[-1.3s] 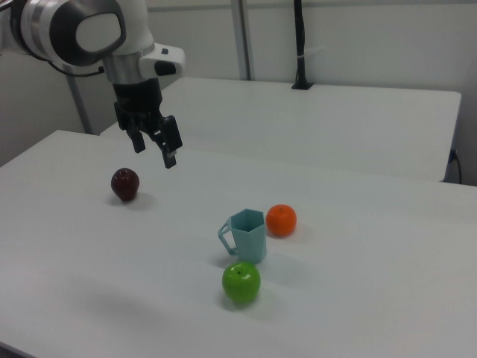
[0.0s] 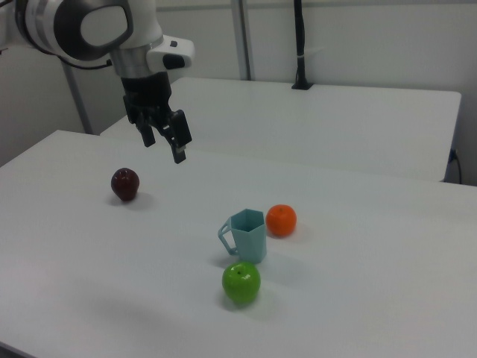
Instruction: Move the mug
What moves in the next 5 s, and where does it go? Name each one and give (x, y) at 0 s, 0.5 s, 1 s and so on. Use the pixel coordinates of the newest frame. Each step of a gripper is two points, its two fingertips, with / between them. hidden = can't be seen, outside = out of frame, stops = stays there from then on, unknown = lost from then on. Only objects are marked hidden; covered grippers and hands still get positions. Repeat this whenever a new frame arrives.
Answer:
light blue hexagonal mug: (246, 236) (246, 236) (246, 236) (246, 236) (246, 236) (246, 236) (246, 236) (248, 234) (250, 231) (244, 216) (238, 201)
black two-finger gripper: (150, 145)/(180, 160) (166, 159)/(192, 176) (183, 174)/(203, 191) (198, 189)/(213, 207) (207, 202)/(211, 225) (213, 211)/(216, 232) (220, 220)/(220, 240) (223, 226)/(223, 242) (224, 230)/(224, 239) (219, 218)/(220, 226) (214, 207)/(215, 214)

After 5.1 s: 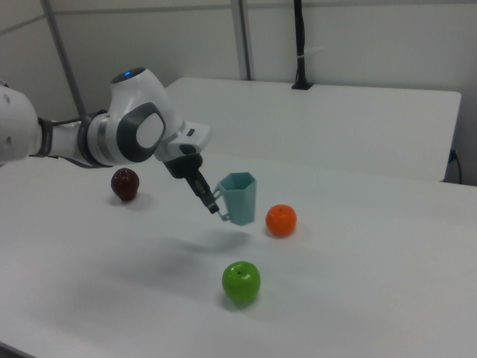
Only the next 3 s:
light blue hexagonal mug: (237, 198) (205, 207) (173, 215) (166, 220) (163, 224) stops
black two-finger gripper: (213, 205)/(215, 212) (181, 214)/(185, 220) (149, 224)/(155, 228) (141, 227)/(148, 232) (137, 228)/(148, 234) (128, 220)/(150, 229) (119, 210)/(148, 219)

